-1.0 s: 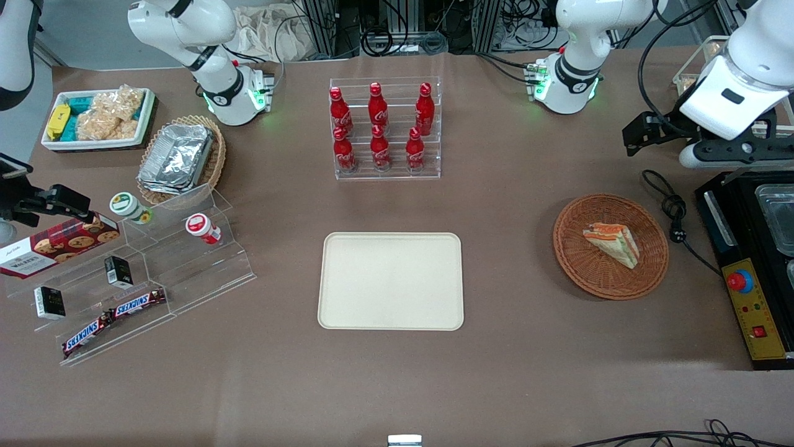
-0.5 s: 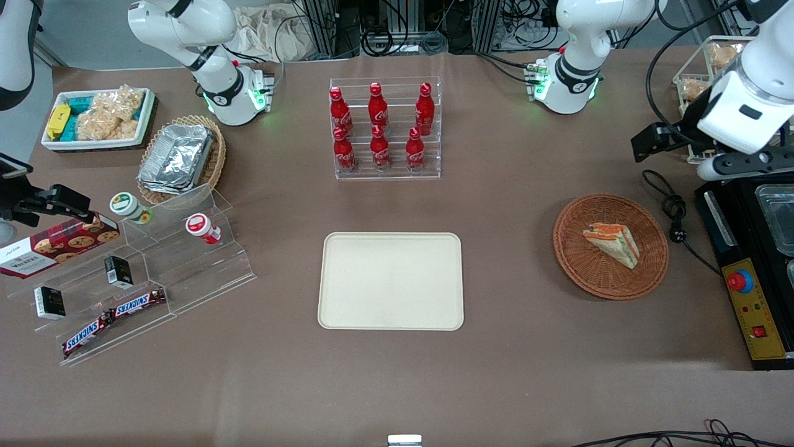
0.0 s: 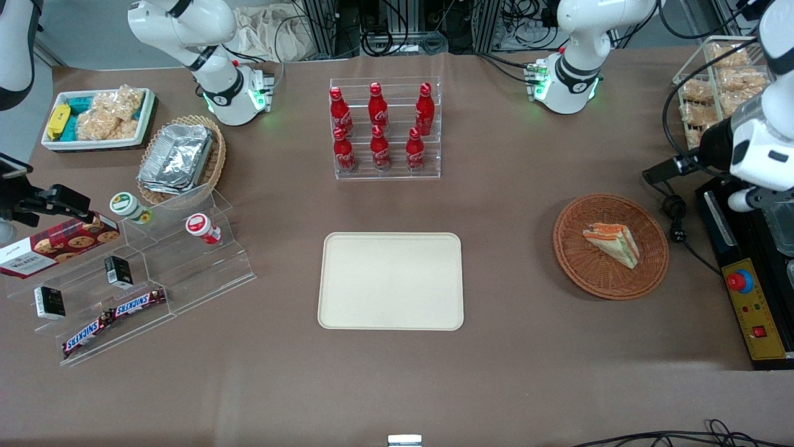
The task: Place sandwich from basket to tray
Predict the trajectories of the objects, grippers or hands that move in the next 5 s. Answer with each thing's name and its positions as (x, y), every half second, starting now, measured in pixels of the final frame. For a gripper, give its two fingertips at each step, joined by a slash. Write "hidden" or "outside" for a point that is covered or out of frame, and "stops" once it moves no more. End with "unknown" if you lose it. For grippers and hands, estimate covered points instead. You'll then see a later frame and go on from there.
triangular sandwich: (614, 242) (614, 242) (614, 242) (614, 242) (614, 244) (606, 231) (506, 237) (453, 258) (448, 278) stops
gripper: (653, 189)/(694, 172) (630, 227)/(654, 202) (623, 247)/(638, 220) (611, 255)/(624, 230) (612, 250)/(617, 240) (601, 232)/(606, 226) (499, 222)/(507, 220) (449, 243)/(455, 243) (436, 265)/(455, 267) (428, 271)/(462, 271) (480, 261)/(520, 254)

